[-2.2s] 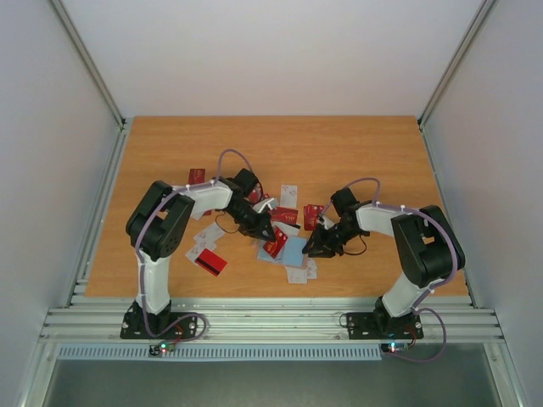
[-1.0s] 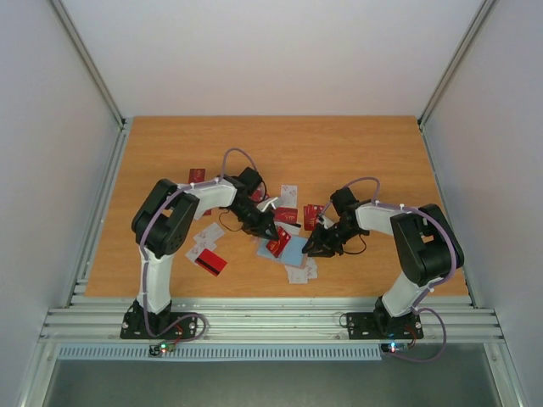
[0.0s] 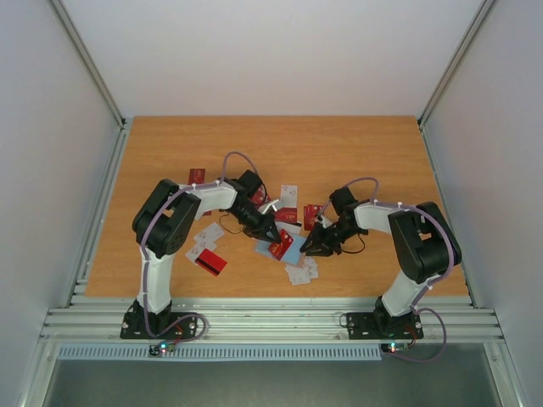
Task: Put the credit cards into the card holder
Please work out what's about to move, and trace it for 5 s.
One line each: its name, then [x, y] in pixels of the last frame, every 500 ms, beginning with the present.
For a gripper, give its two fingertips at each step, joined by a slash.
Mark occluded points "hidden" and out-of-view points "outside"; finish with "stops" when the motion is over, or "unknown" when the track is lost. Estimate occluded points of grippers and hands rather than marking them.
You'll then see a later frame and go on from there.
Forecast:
red credit card: [280, 244] [276, 235] [276, 221] [277, 215] [277, 217] [277, 222] [277, 228] [278, 230] [278, 235] [277, 239] [276, 244]
robot's left gripper: [281, 242]/[281, 242] [277, 236]/[277, 236] [277, 217]/[277, 217] [278, 210]/[278, 210] [278, 215]/[278, 215] [277, 221]/[277, 221] [278, 225]/[278, 225] [279, 227]/[279, 227] [278, 233]/[278, 233] [278, 238]/[278, 238] [275, 243]/[275, 243]
robot's right gripper: [301, 252]/[305, 253] [298, 248]/[302, 248] [296, 245]/[300, 246] [295, 245]/[298, 246] [295, 245]/[298, 246] [294, 245]/[297, 246] [293, 245]/[296, 245] [293, 245]/[296, 245] stops

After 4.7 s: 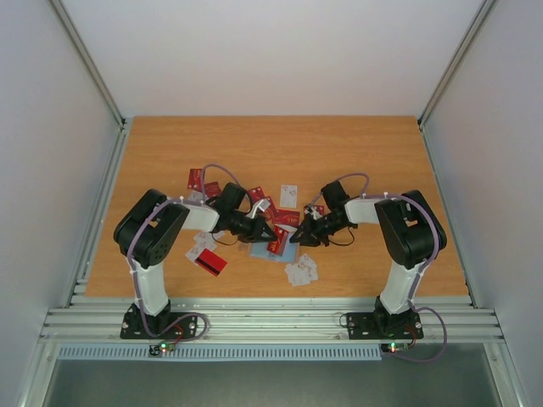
robot's left gripper: [277, 239]/[277, 239] [274, 245]/[274, 245] [275, 245]/[275, 245] [277, 245]/[277, 245] [280, 245]/[280, 245] [282, 242]/[282, 242] [282, 242]/[282, 242] [284, 245]/[284, 245] [284, 246]/[285, 246] [283, 246]/[288, 244] [271, 247]/[281, 246]
robot's right gripper: [291, 242]/[293, 243] [289, 240]/[293, 242] [306, 248]/[311, 248] [308, 255]/[310, 255] [302, 255]/[304, 255] [298, 256]/[300, 256] [296, 256]/[298, 256] [295, 252]/[297, 252] [295, 252]/[297, 252] [294, 251]/[296, 251] [292, 246]/[294, 246]

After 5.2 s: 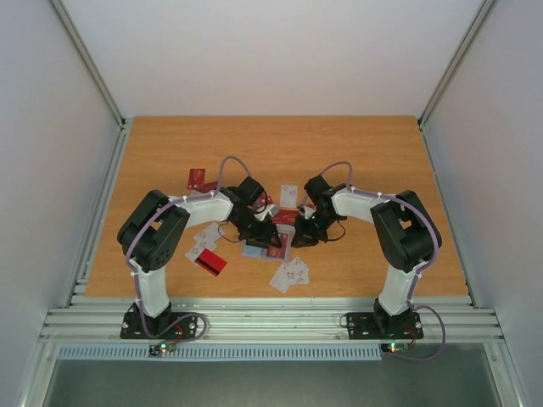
robot's left gripper: [271, 247]/[281, 246] [273, 247]/[282, 247] [263, 246]/[281, 248] [243, 231]/[266, 238] [221, 234]/[236, 242] [232, 237]/[238, 240] [239, 241]/[240, 241] [239, 241]/[240, 242] [241, 242]/[242, 242] [246, 244]/[247, 245] [248, 247]/[249, 248]
robot's right gripper: [292, 246]/[293, 246] [290, 245]/[292, 245] [290, 244]/[292, 244] [292, 239]/[296, 238] [293, 246]/[299, 246] [289, 242]/[296, 243] [284, 238]/[290, 241] [283, 236]/[289, 239] [282, 234]/[287, 236] [280, 235]/[285, 237] [274, 235]/[279, 237]

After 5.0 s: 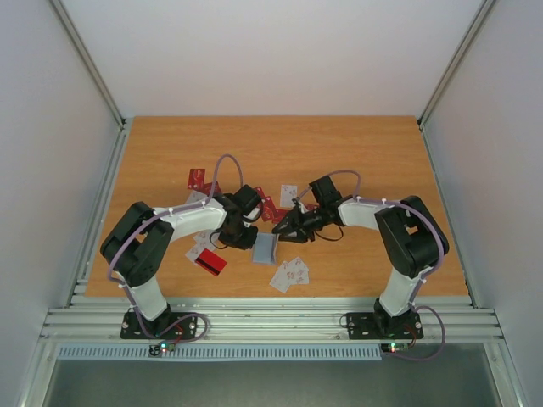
robot's left gripper: [248, 247]/[249, 248] [250, 251]/[251, 251] [251, 252]/[252, 252] [250, 253]/[253, 253] [250, 253]/[253, 254] [240, 243]/[253, 245] [237, 251]/[244, 251] [251, 250]/[255, 250] [256, 244]/[260, 244] [252, 242]/[260, 241] [249, 248]/[256, 248]
robot's right gripper: [273, 235]/[278, 237] [262, 234]/[268, 237] [260, 225]/[267, 229] [270, 238]/[274, 239] [265, 246]/[269, 247] [266, 246]/[270, 247] [268, 244]/[272, 244] stops

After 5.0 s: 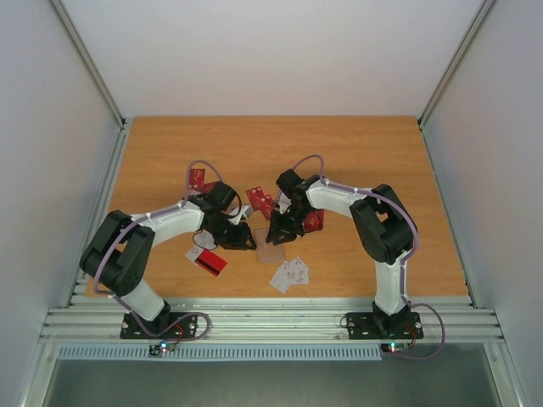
robot's left gripper: [249, 248]/[256, 248] [254, 252]/[259, 252] [256, 251]/[262, 250] [259, 251]/[264, 251] [260, 251]/[265, 251] [260, 251]/[267, 251] [262, 252]/[269, 252] [256, 247]/[267, 247] [255, 252]/[260, 251] [258, 249]/[263, 249] [262, 246]/[267, 246]

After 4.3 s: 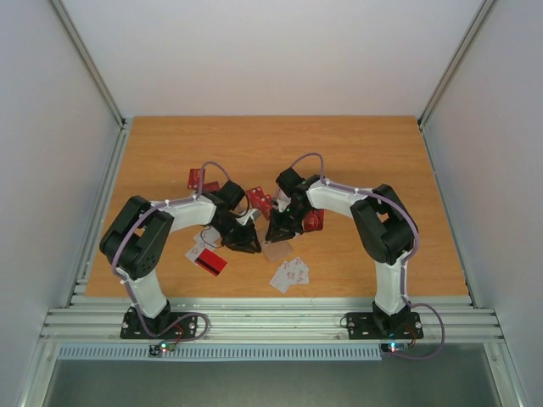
robot's left gripper: [257, 252]/[261, 251] [261, 246]/[265, 246] [263, 246]/[267, 246] [263, 244]/[268, 243] [265, 243]/[270, 243] [264, 240]/[272, 240] [253, 237]/[264, 237] [258, 246]/[267, 245] [257, 244]/[265, 244] [258, 246]/[265, 245] [262, 244]/[269, 244]
robot's right gripper: [267, 240]/[270, 240] [269, 240]/[272, 239] [272, 237]/[276, 236] [273, 240]/[277, 239] [276, 241]/[280, 239] [284, 240]/[291, 237] [286, 246]/[291, 244] [283, 248]/[288, 247] [281, 245]/[288, 244] stops

